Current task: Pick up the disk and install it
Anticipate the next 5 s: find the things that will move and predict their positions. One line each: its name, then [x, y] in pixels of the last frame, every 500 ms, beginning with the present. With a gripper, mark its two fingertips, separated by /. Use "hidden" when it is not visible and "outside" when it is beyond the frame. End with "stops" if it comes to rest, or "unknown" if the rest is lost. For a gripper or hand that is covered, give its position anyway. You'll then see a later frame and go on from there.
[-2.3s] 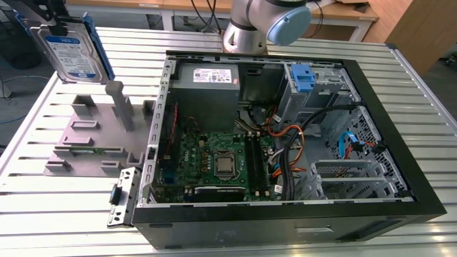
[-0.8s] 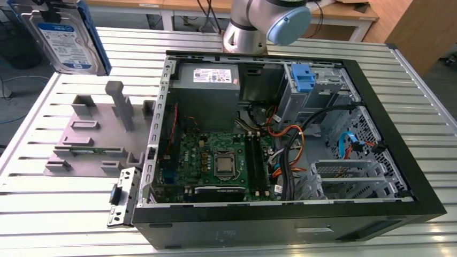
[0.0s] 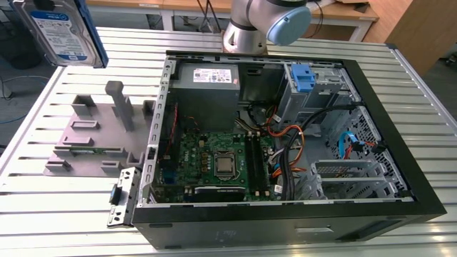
hard disk in blue caddy: [59, 28] [57, 26] [56, 24] [56, 23] [55, 22] [54, 21] stops

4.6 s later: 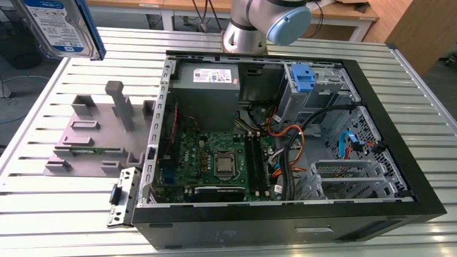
hard disk in blue caddy: [53, 18] [53, 18] [53, 18] [53, 18] [52, 16] [52, 15] [51, 14] [51, 14] [54, 14] [59, 14] [66, 14]

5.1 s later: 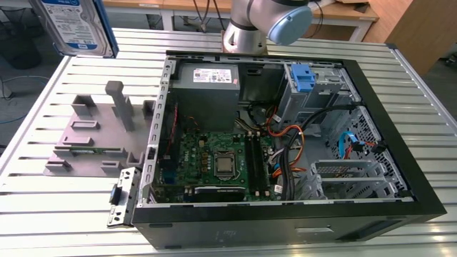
hard disk in blue caddy: [68, 14] [70, 12] [71, 10] [73, 8] [75, 6] [75, 6] [76, 6] [78, 6] [80, 6] [83, 7] [88, 7]

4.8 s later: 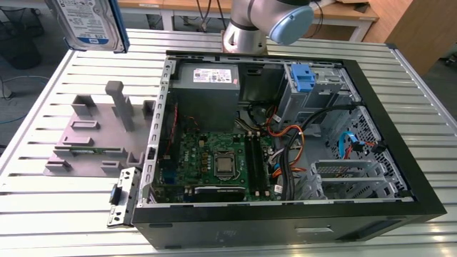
hard disk in blue caddy: [85, 7] [94, 7] [102, 8] [111, 8] [120, 8] [132, 9] [145, 10] [159, 11] [169, 12] [179, 13] [187, 14]

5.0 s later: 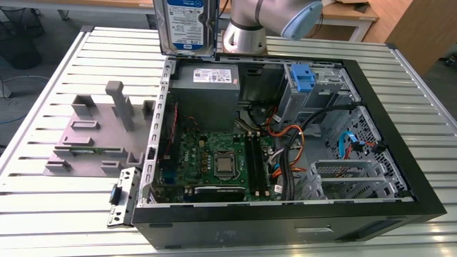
hard disk in blue caddy: [187, 14] [187, 14] [187, 14] [189, 14] [192, 14] [197, 14] [203, 15] [210, 16] [216, 16] [217, 18] [218, 20]

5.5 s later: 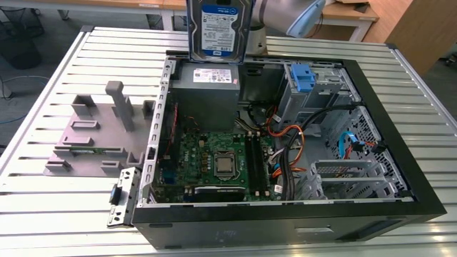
hard disk in blue caddy: [219, 22] [220, 25] [220, 28] [221, 30] [221, 31] [221, 32] [221, 33] [221, 34] [221, 36] [222, 40] [222, 44]
robot gripper: [224, 4]/[224, 0] [224, 8]/[224, 2] [225, 11]/[225, 5] [225, 14]/[225, 7] [225, 15]/[225, 7] [225, 16]/[225, 8] [226, 17]/[226, 9] [226, 19]/[226, 11] [226, 21]/[226, 13] [226, 24]/[226, 16] [226, 29]/[226, 20]

